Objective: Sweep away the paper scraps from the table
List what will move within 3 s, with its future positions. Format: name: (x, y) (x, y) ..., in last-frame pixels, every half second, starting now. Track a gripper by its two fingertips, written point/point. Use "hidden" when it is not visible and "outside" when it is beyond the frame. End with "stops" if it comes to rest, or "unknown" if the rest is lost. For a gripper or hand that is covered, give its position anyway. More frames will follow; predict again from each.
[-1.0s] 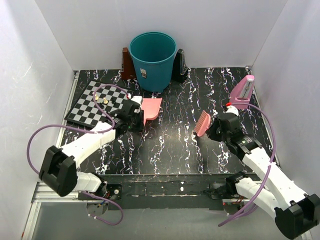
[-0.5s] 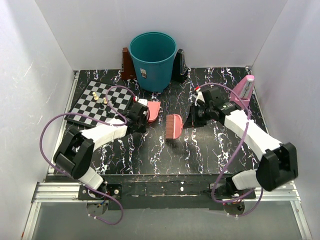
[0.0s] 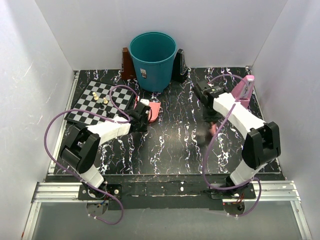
pink hand brush: (213, 127) (209, 108) (201, 109) (194, 111) stops
robot's left gripper: (140, 128)/(144, 128) (136, 127)/(147, 128) (133, 117)/(150, 117) (132, 124)/(148, 124) (125, 126)/(141, 125) (121, 133)/(136, 132) (118, 134)/(133, 132)
robot's right gripper: (213, 123)/(214, 123) (211, 110)/(212, 110) (196, 104)/(196, 105) (201, 103)/(214, 110) (211, 123)/(224, 126) (215, 129)/(228, 131) (216, 130)/(228, 133)

